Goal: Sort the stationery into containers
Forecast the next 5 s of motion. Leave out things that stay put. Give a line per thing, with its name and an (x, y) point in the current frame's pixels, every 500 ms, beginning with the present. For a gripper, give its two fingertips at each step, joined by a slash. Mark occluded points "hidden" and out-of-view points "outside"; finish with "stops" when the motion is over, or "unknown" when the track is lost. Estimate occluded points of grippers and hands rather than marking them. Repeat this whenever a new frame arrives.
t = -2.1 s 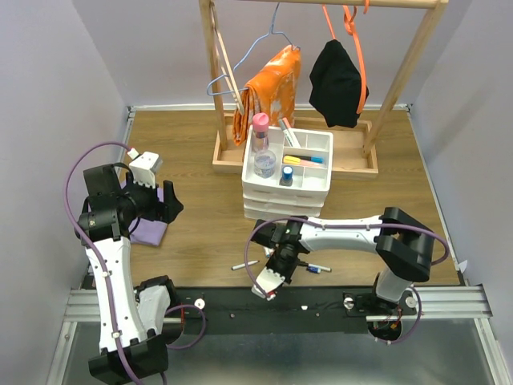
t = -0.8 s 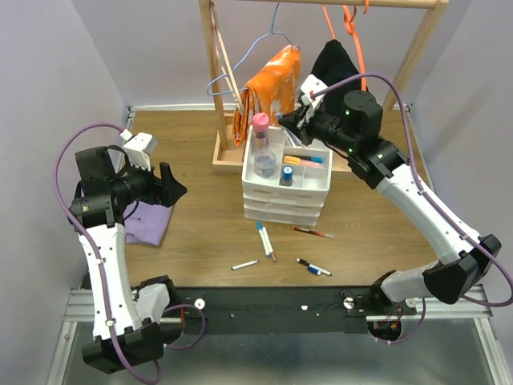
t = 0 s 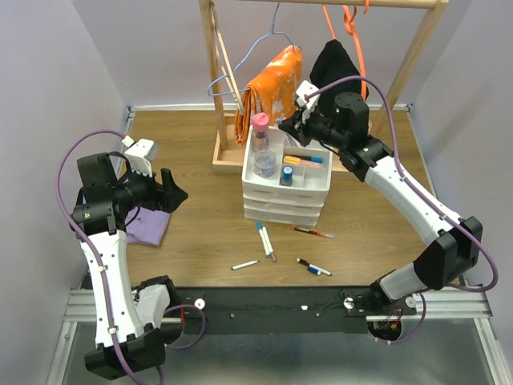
robot's left gripper: (165, 187)/(187, 193) (166, 187)/(187, 193) (168, 186)/(189, 192) (167, 177)/(188, 184) (171, 175)/(191, 184) (174, 195)/(193, 208) (166, 189)/(187, 201) (149, 186)/(175, 195) (147, 187)/(174, 194) (151, 191)/(177, 199) (154, 192)/(180, 202)
robot's right gripper: (280, 124)/(280, 124) (279, 128)/(283, 121) (287, 124)/(294, 115) (296, 146)/(308, 129) (298, 159)/(311, 138) (249, 200)/(251, 176) (226, 230)/(237, 214) (236, 233)/(252, 220) (243, 234)/(256, 225) (253, 235)/(263, 228) (242, 249)/(253, 240)

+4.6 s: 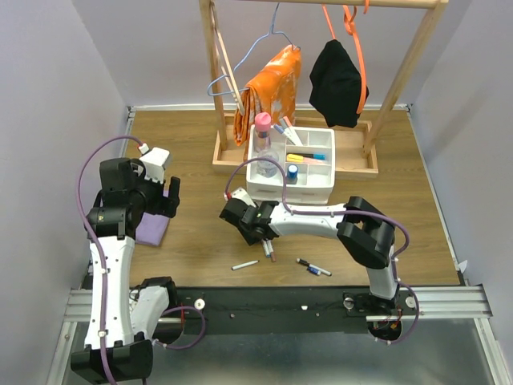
blue-capped white marker: (263, 239) (257, 248) (254, 252) (252, 251) (244, 242) (224, 202) (255, 167) (285, 131) (296, 121) (293, 127) (291, 132)
robot's left gripper: (153, 192)/(179, 200) (154, 192)/(180, 202) (155, 192)/(181, 203) (154, 192)/(180, 203) (150, 186)/(177, 197) (151, 173)/(180, 189) (167, 179)/(191, 194) (168, 178)/(192, 192) (169, 181)/(192, 194) (172, 182)/(195, 194) (175, 181)/(198, 195)
robot's right gripper: (253, 236)/(262, 229) (239, 252)/(250, 243) (237, 252)/(243, 245) (240, 247)/(242, 244) (223, 236)/(223, 236) (212, 169)/(212, 169) (296, 104)/(296, 104) (299, 102)/(299, 102) (286, 110)/(286, 110) (288, 116)/(290, 114) (287, 121)/(294, 114)

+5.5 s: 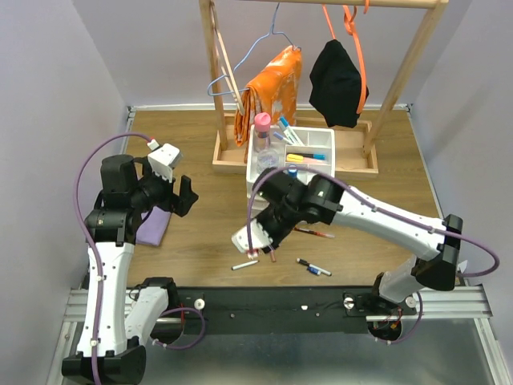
brown-capped white marker: (269, 244) hidden hidden hidden hidden hidden hidden (232, 195) (258, 115) (293, 111) (295, 124)
robot's left gripper: (174, 182)/(197, 195) (168, 189)/(193, 201) (163, 193)/(189, 204) (160, 195)/(186, 204) (159, 195)/(185, 202) (157, 194)/(183, 200) (157, 194)/(183, 201) (162, 190)/(187, 198) (163, 174)/(187, 182) (163, 172)/(187, 179) (163, 171)/(187, 177)
robot's right gripper: (265, 237)/(257, 228) (278, 257)/(268, 255) (270, 262)/(262, 261) (274, 255)/(267, 254) (275, 251)/(268, 250) (271, 248)/(267, 248) (270, 254)/(270, 254) (219, 200)/(219, 199) (255, 108)/(255, 108) (292, 105)/(292, 105) (295, 124)/(295, 124)

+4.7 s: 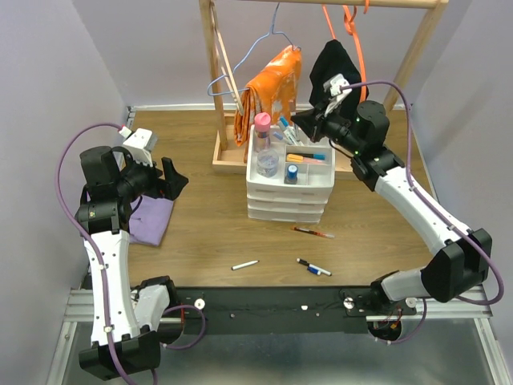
robot's left gripper: (163, 171)/(187, 178) (163, 171)/(187, 177) (166, 172)/(189, 179) (175, 180)/(196, 189) (180, 184)/(200, 196) (196, 199)/(213, 213) (192, 193)/(210, 207) (191, 190)/(209, 203) (192, 187)/(210, 200) (193, 189)/(211, 201) (193, 191)/(211, 204)
robot's right gripper: (294, 115)/(294, 115) (296, 123)/(296, 123) (302, 118)/(309, 113) (338, 164)/(342, 160) (340, 229)/(342, 222) (344, 241)/(344, 236) (335, 236)/(335, 232) (325, 236)/(326, 234) (324, 240)/(324, 238) (325, 247)/(326, 244) (327, 250)/(328, 239)

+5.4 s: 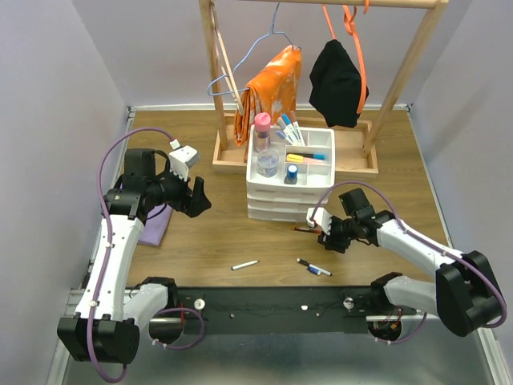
red pen: (313, 231) (313, 230) (313, 237) (316, 224) (326, 147) (341, 116) (344, 118) (333, 133) (325, 139) (326, 136) (327, 133)
robot's left gripper: (193, 192)/(211, 204) (193, 191)/(211, 204) (193, 192)/(211, 204) (194, 191)/(212, 203) (198, 174)/(216, 188) (197, 170)/(215, 186) (197, 180)/(215, 196) (194, 182)/(213, 199) (191, 185)/(211, 201) (193, 186)/(213, 203) (203, 208)/(215, 229)
robot's right gripper: (325, 247)/(327, 235) (322, 240)/(323, 228) (321, 240)/(321, 237) (327, 232)/(327, 231) (344, 145)/(345, 143) (355, 109)/(355, 107) (356, 109)/(356, 108) (348, 123)/(347, 122) (343, 132)/(338, 124) (363, 109)/(359, 98) (357, 188)/(368, 163)

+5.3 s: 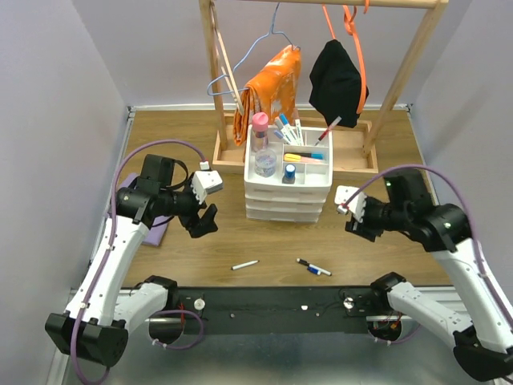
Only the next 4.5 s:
black-capped white marker: (314, 267) (314, 267) (314, 267) (314, 267) (314, 267) (314, 267) (311, 265) (270, 231) (254, 176) (305, 127)
robot's left gripper: (206, 207)/(217, 228) (198, 194)/(213, 212) (194, 187)/(211, 204) (192, 181)/(210, 198) (190, 182)/(208, 200) (187, 187)/(207, 205) (185, 188)/(205, 205) (184, 186)/(205, 204) (184, 176)/(205, 194) (186, 170)/(206, 187)
robot's right gripper: (347, 228)/(350, 211) (305, 252)/(306, 240) (293, 249)/(296, 239) (294, 251)/(297, 242) (301, 264)/(304, 255) (302, 266)/(304, 259) (303, 266)/(304, 262) (263, 234)/(264, 233) (237, 169)/(237, 168) (304, 126)/(305, 126)

